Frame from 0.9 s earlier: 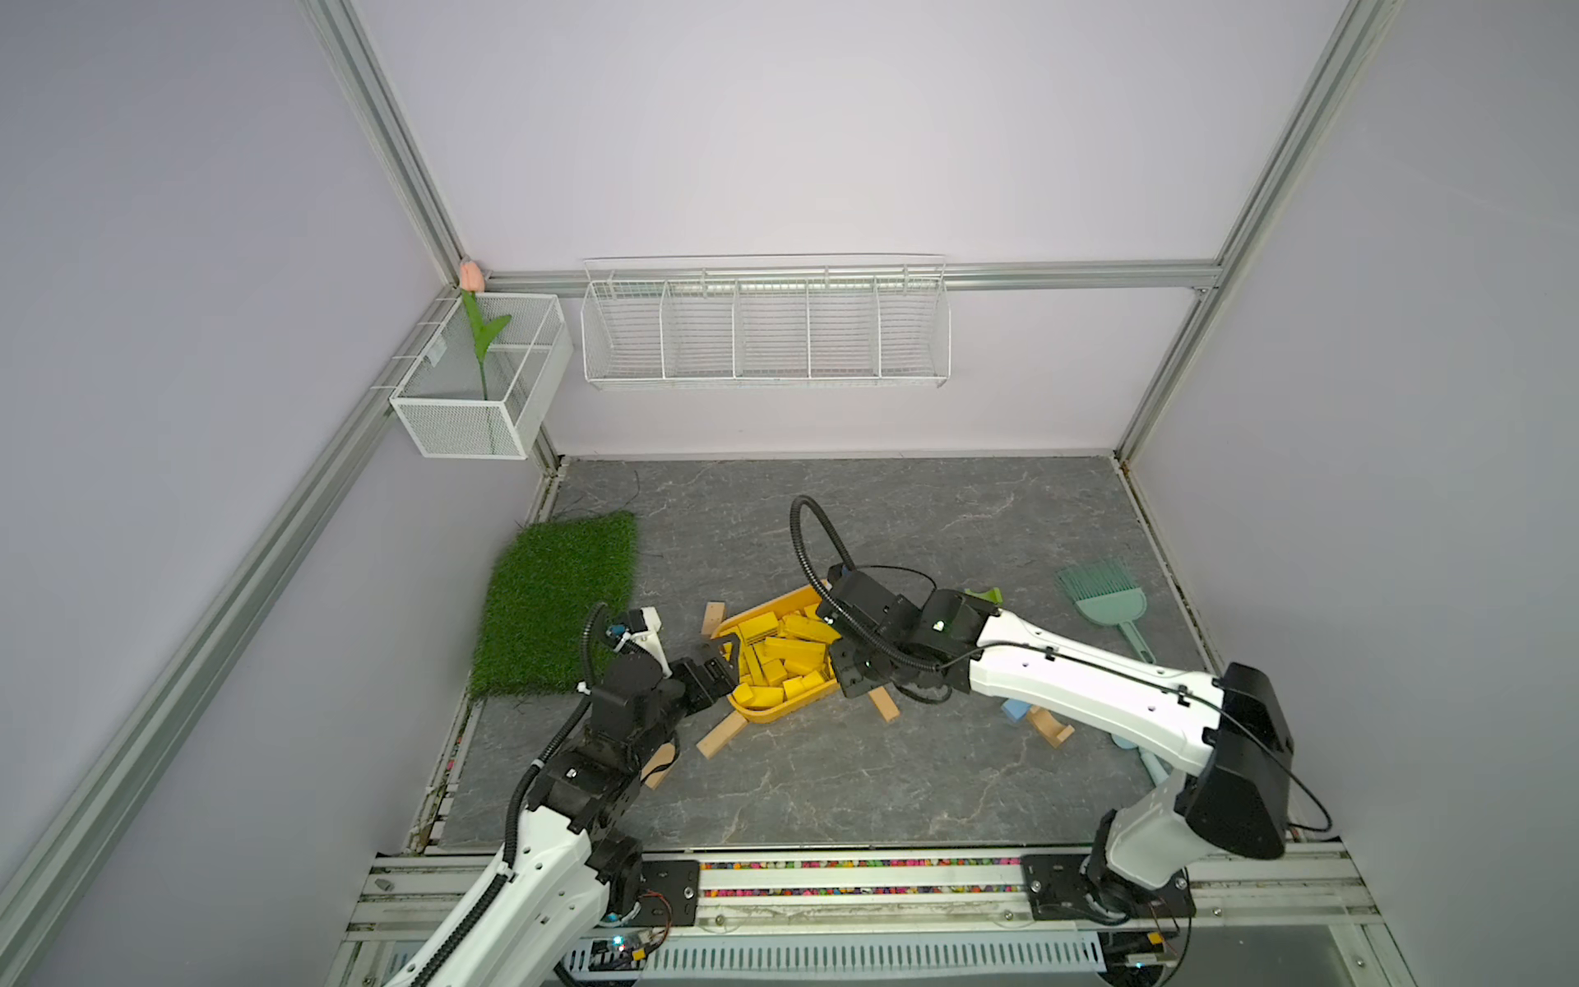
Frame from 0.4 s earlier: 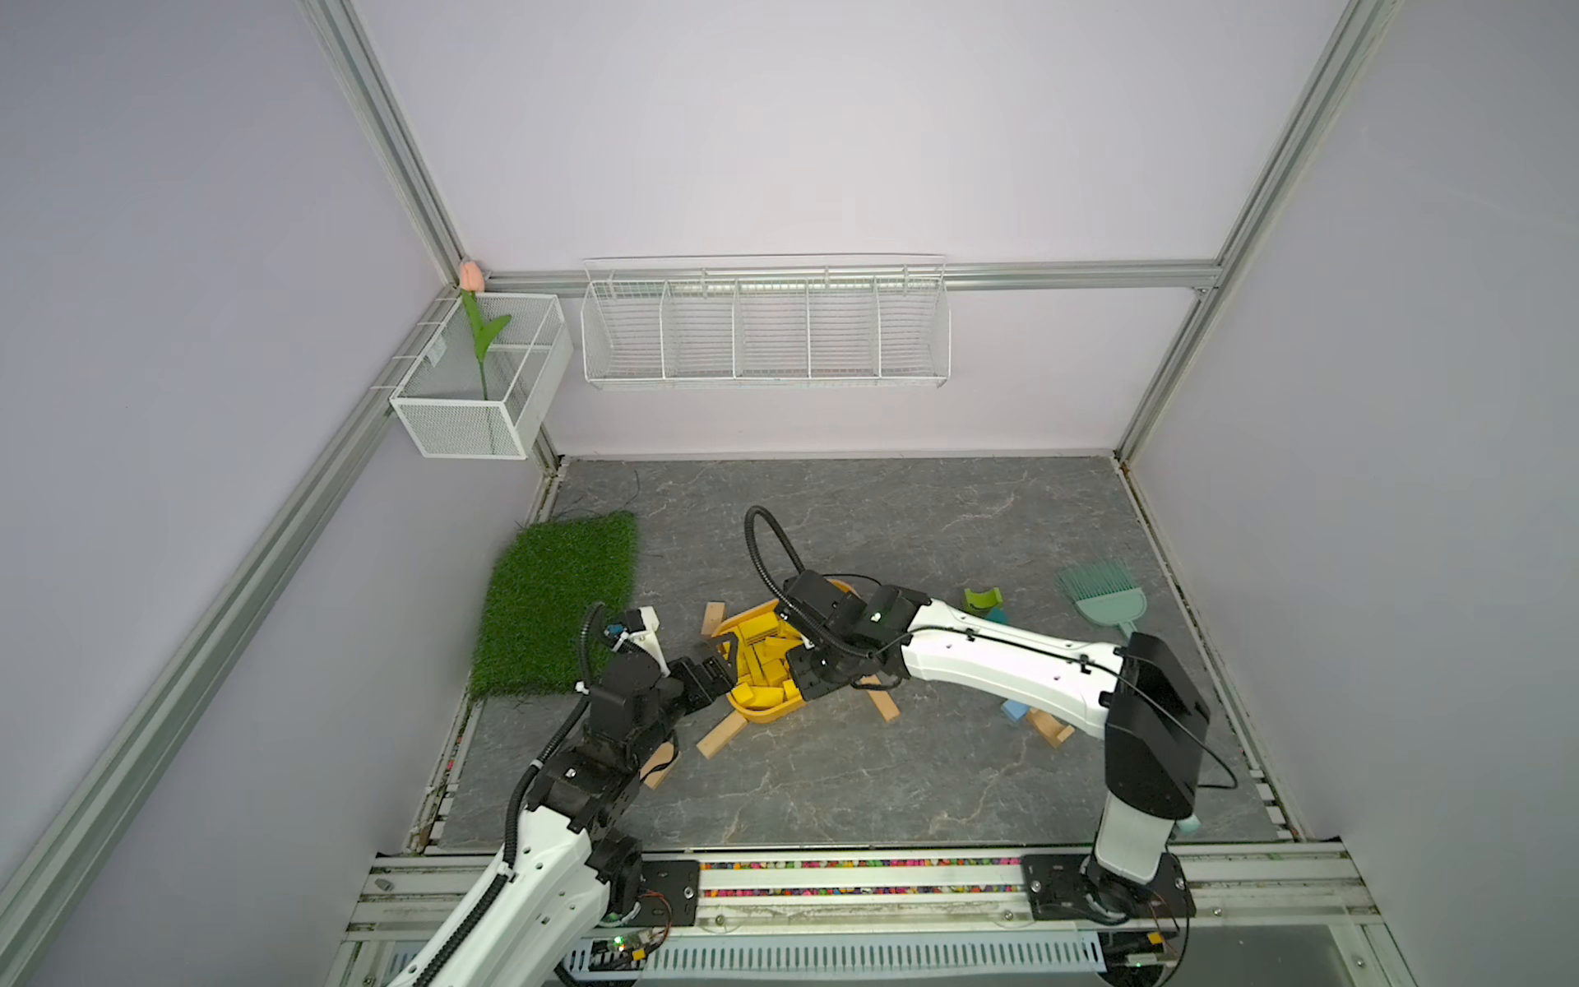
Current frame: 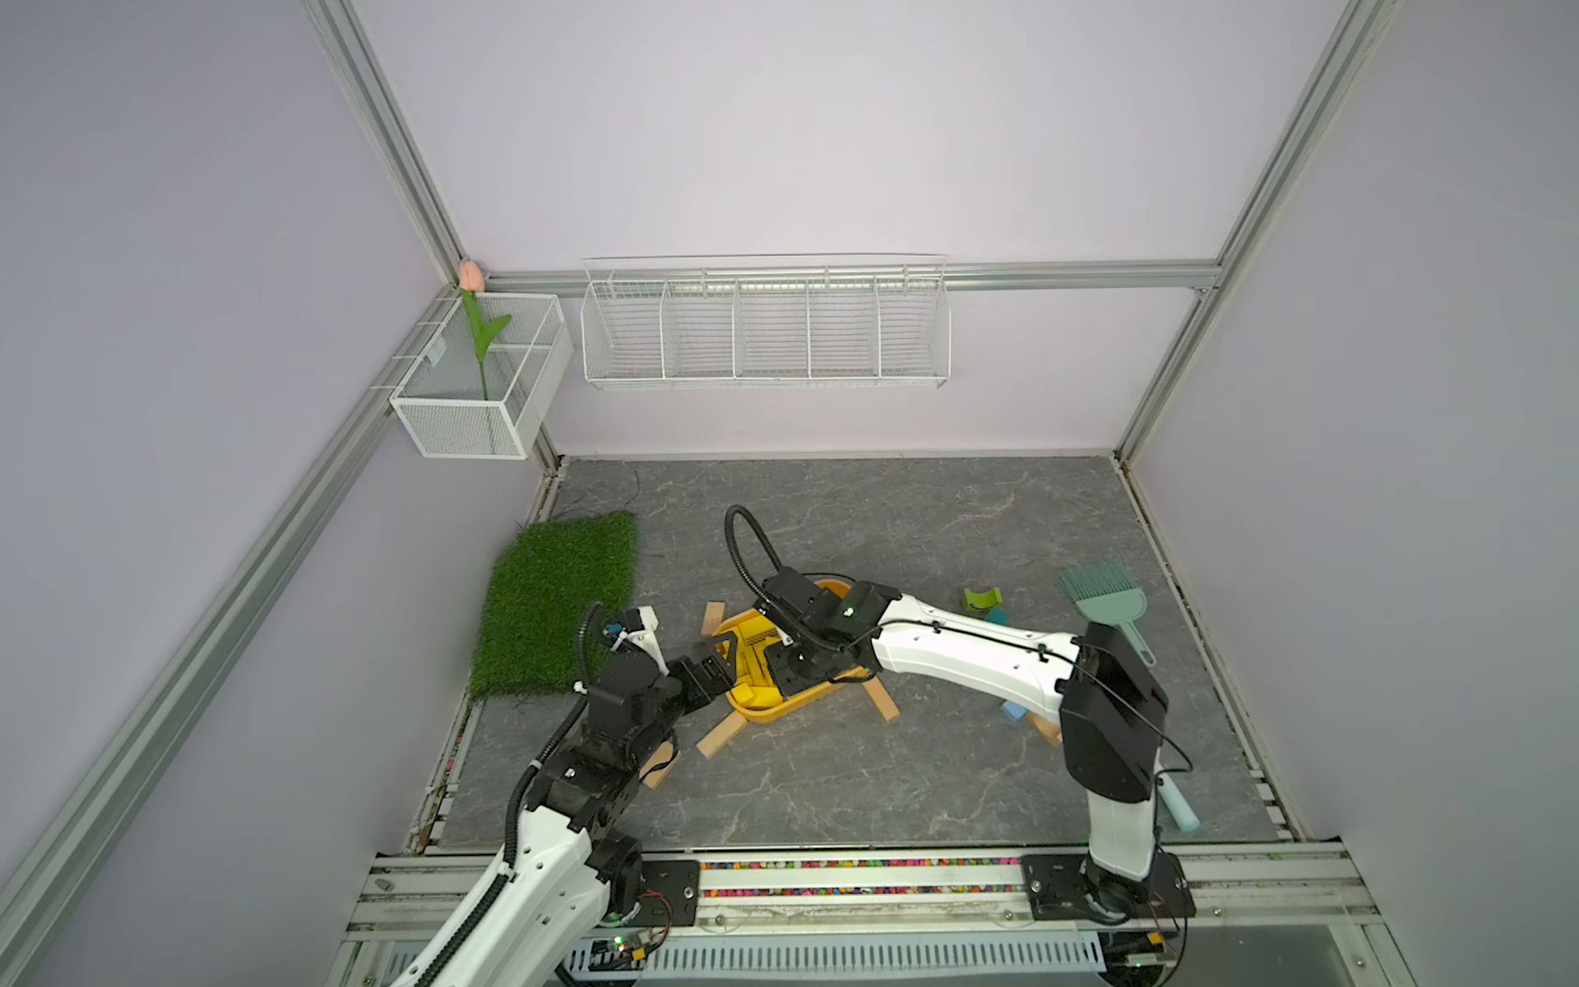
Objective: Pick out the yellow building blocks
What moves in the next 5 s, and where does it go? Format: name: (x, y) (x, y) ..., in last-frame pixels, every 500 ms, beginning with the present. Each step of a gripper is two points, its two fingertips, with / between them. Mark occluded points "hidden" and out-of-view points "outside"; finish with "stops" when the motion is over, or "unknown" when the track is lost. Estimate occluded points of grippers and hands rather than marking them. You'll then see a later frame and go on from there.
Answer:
yellow tub of yellow blocks: (792, 651) (796, 650) (797, 649) (797, 649) (793, 651) (809, 646) (851, 632) stops
robot's left gripper: (685, 662)/(732, 637) (685, 661)/(731, 636) (686, 661)/(732, 636) (686, 661)/(731, 636) (694, 663)/(720, 646) (725, 648)/(730, 645) (779, 622)/(783, 620) (762, 636)/(787, 627) (661, 626)/(714, 606) (604, 616)/(671, 592) (587, 614)/(657, 589)
robot's right gripper: (777, 677)/(793, 670) (755, 674)/(772, 667) (748, 676)/(765, 669) (743, 673)/(764, 664) (765, 677)/(787, 667) (901, 656)/(929, 649) (1007, 680)/(1042, 679) (1014, 668)/(1071, 670) (1028, 627)/(1094, 618) (1064, 614)/(1128, 623) (1022, 601)/(1079, 600)

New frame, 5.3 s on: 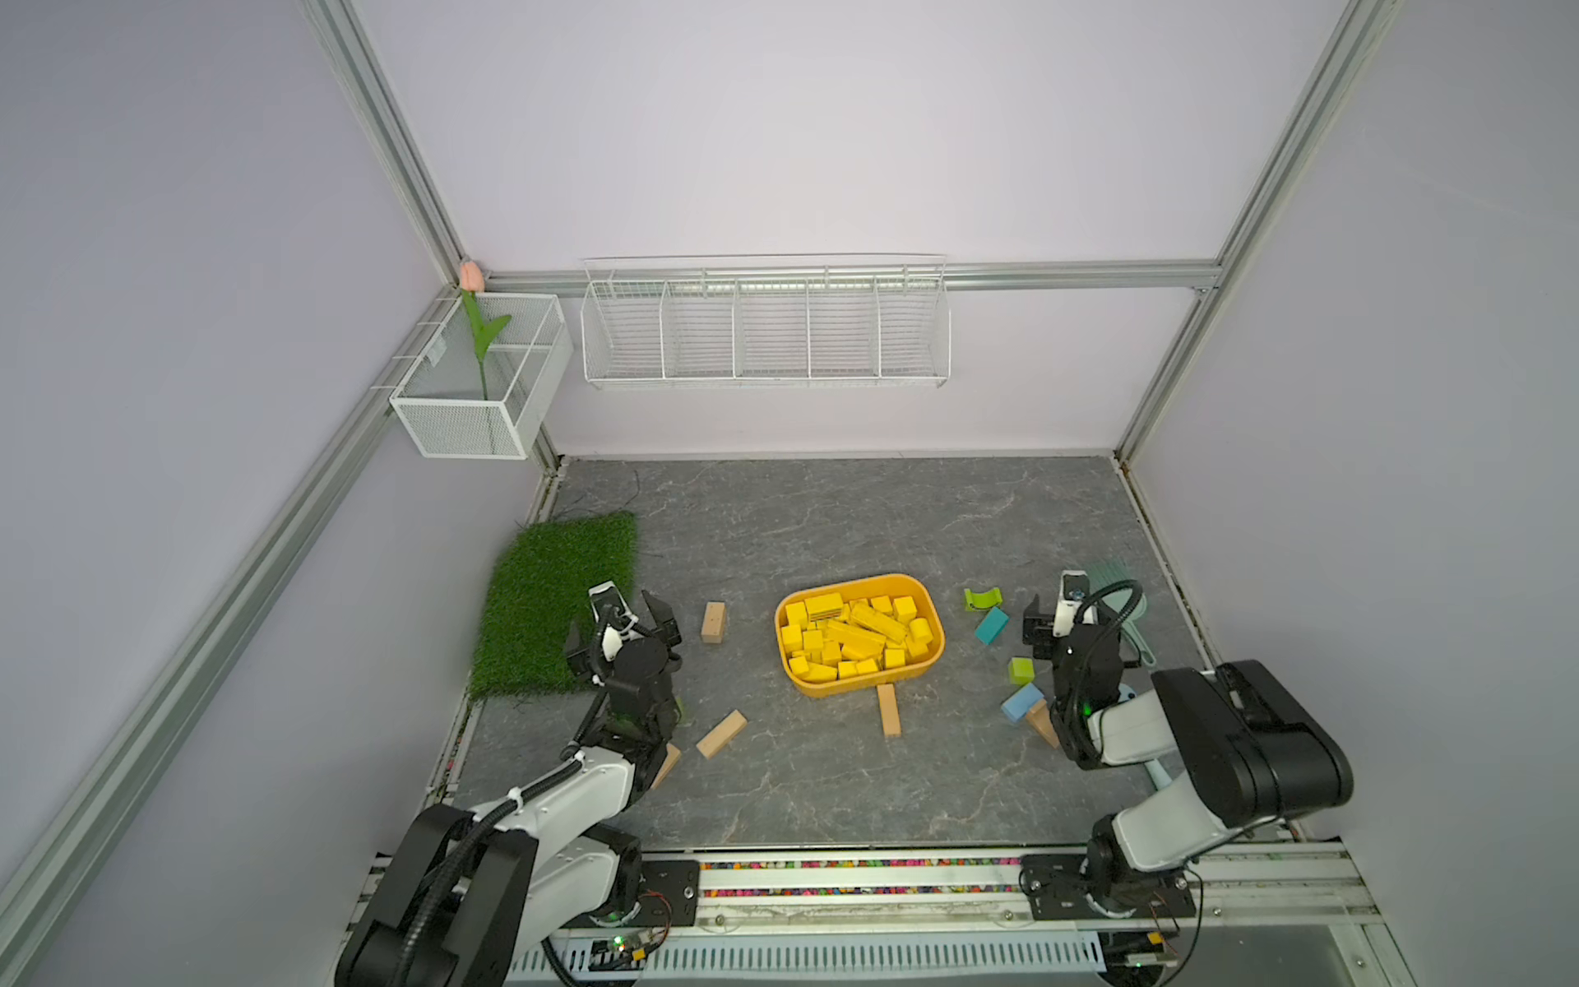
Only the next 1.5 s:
robot's left gripper: (577, 622)/(644, 595) (574, 627)/(638, 599) (582, 613)/(647, 592) (578, 589)/(640, 571)

